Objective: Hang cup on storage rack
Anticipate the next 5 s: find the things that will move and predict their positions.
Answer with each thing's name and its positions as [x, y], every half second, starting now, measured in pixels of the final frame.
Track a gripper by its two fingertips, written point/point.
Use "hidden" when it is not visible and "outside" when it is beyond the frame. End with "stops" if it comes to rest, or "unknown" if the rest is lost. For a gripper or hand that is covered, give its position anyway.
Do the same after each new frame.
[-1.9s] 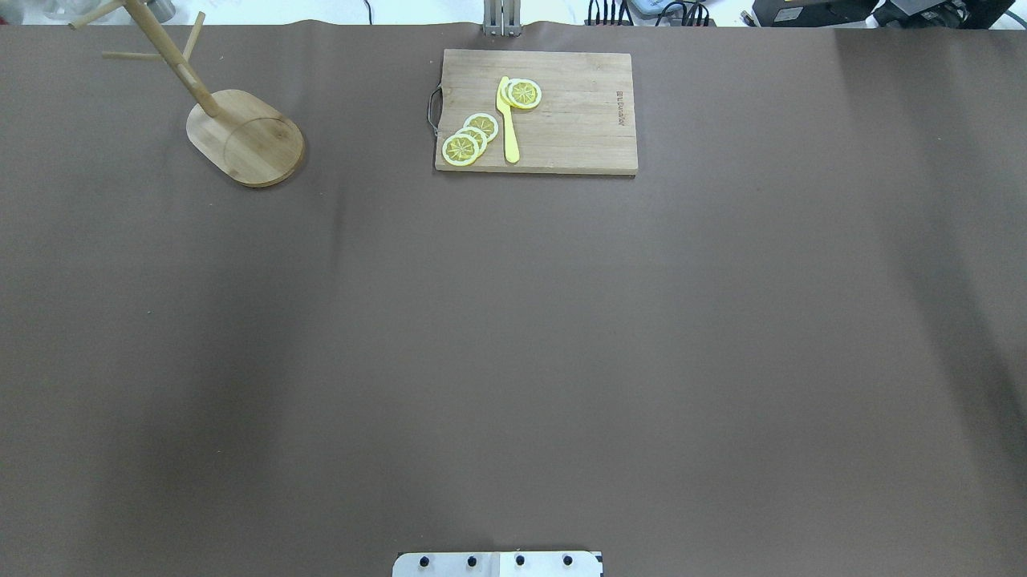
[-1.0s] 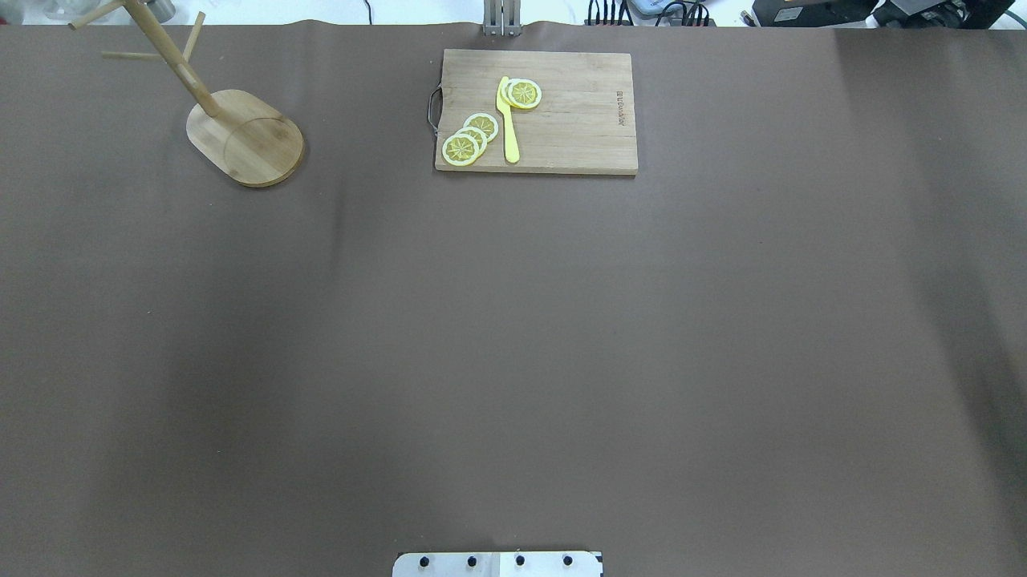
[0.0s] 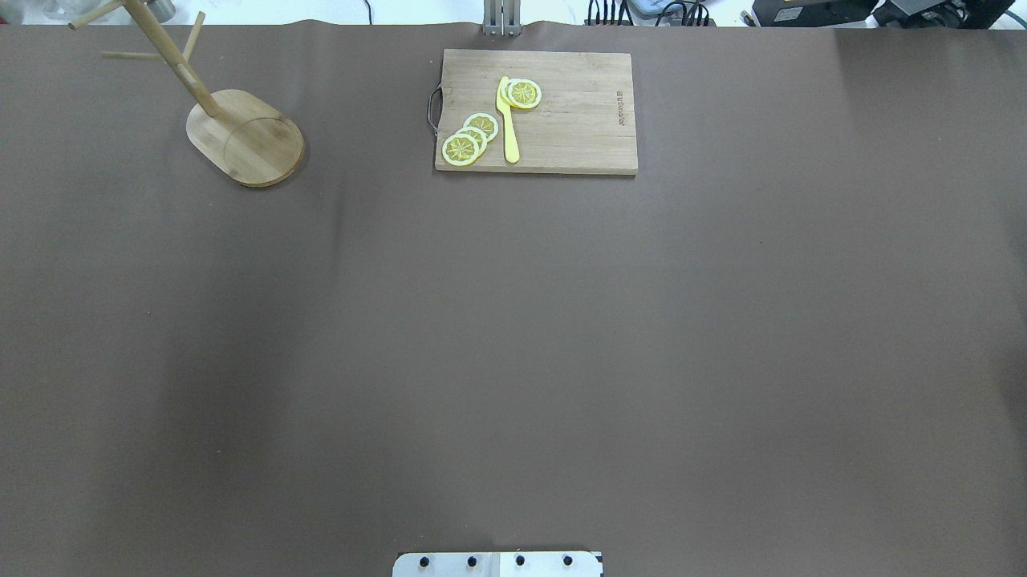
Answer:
blue mug with yellow interior: hidden hidden hidden hidden hidden hidden hidden hidden [1025, 306] [1007, 268] [938, 228]
robot's right gripper: outside outside outside outside outside outside outside outside outside outside [991, 195]/[993, 195]

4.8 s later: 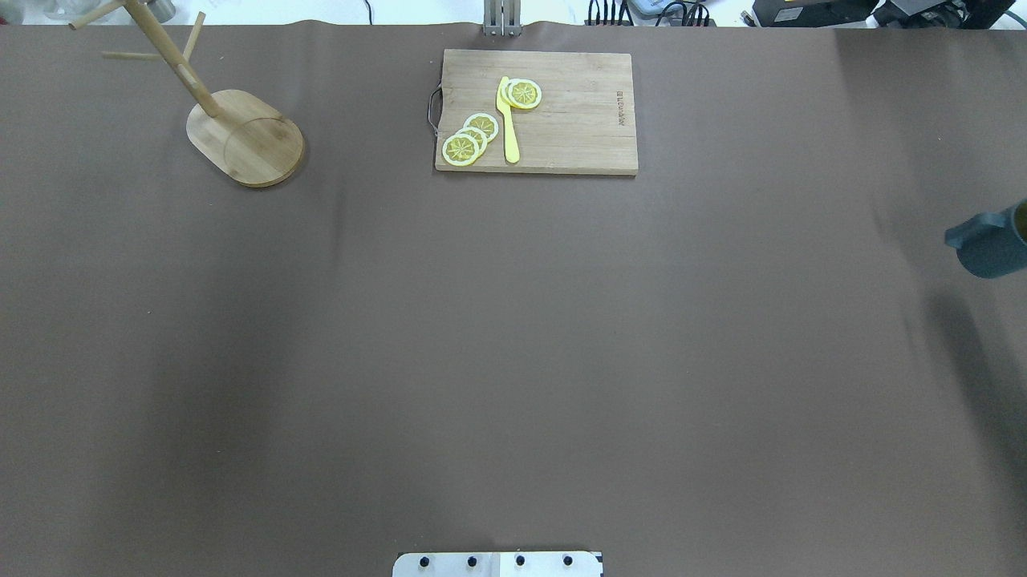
blue mug with yellow interior: [995, 242] [865, 211] [733, 188] [614, 252] [534, 310] [498, 314] [486, 314] stops
robot's left gripper: outside outside outside outside outside outside outside outside outside outside/[4, 158] [132, 150]/[166, 181]
robot's right gripper: outside [932, 185]/[934, 185] [779, 171]/[781, 171] [653, 236]/[656, 235] [557, 295]/[559, 294] [520, 298]/[523, 297] [505, 295]/[507, 294] [484, 304]/[531, 287] [524, 241]/[588, 228] [681, 149]/[746, 144] [855, 118]/[917, 102]

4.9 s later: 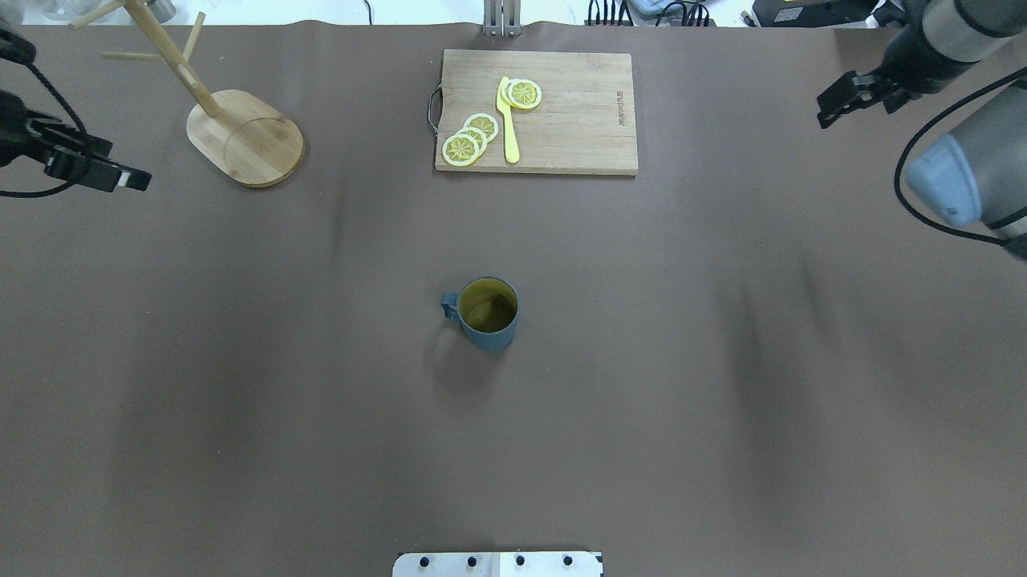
robot's left gripper: [106, 151]/[141, 181] [238, 162]/[265, 197] [292, 174]/[328, 204] [351, 217]/[394, 241] [363, 276]/[407, 307] [393, 299]/[438, 333] [407, 298]/[442, 325] [420, 297]/[449, 319] [423, 289]/[449, 308] [436, 285]/[459, 302] [442, 287]/[458, 299]
robot's right gripper: [824, 120]/[886, 106] [1004, 141]/outside outside outside outside stops

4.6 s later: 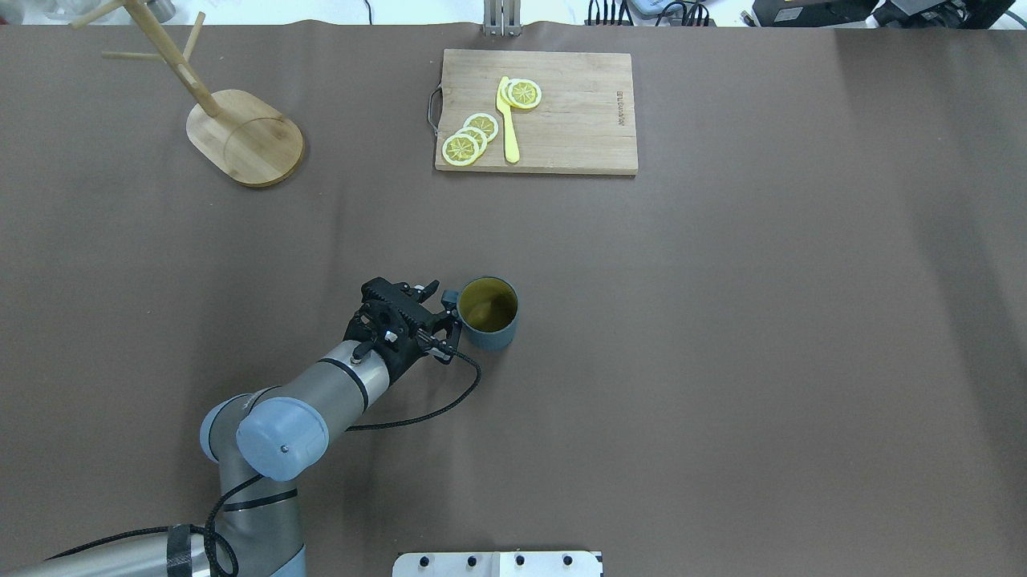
blue mug with yellow interior: [486, 313] [484, 314] [480, 306] [478, 261] [476, 202] [419, 94] hidden hidden hidden [228, 0] [202, 0]
robot's left gripper: [438, 285]/[460, 301] [444, 288]/[457, 297] [447, 278]/[451, 281] [441, 251]/[445, 252] [448, 216]/[450, 214] [423, 138]/[423, 134] [353, 60]/[351, 55] [289, 15]/[286, 11] [259, 1]/outside [250, 12]/[247, 8] [233, 20]/[230, 16]

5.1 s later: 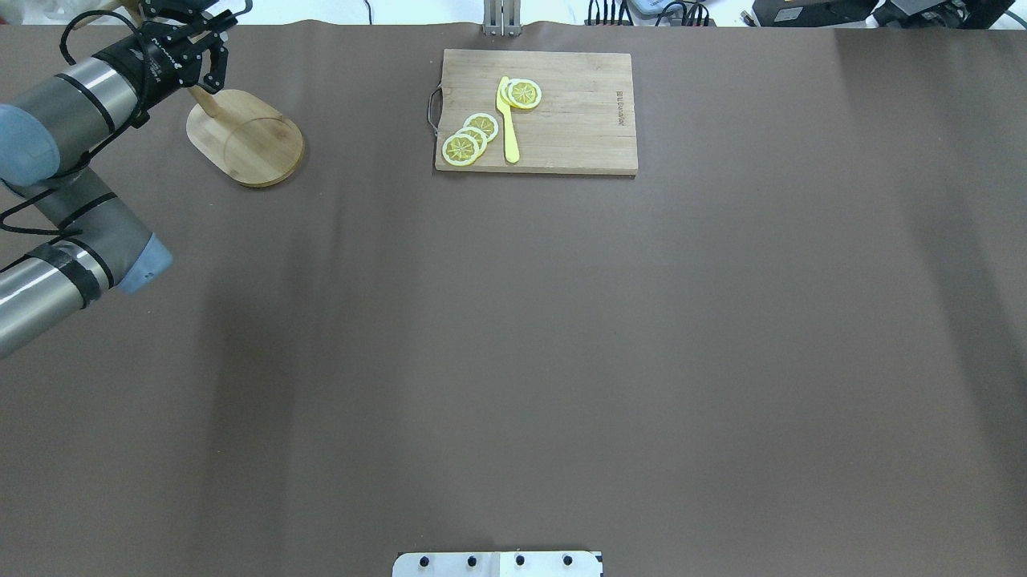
robot's left gripper: [232, 22]/[229, 18] [222, 35]/[219, 32] [224, 48]/[215, 36] [237, 73]/[199, 21] [227, 86]/[183, 24] [212, 91]/[163, 24] [229, 138]/[211, 92] [194, 150]/[216, 160] [109, 130]/[153, 173] outside/[32, 148] outside

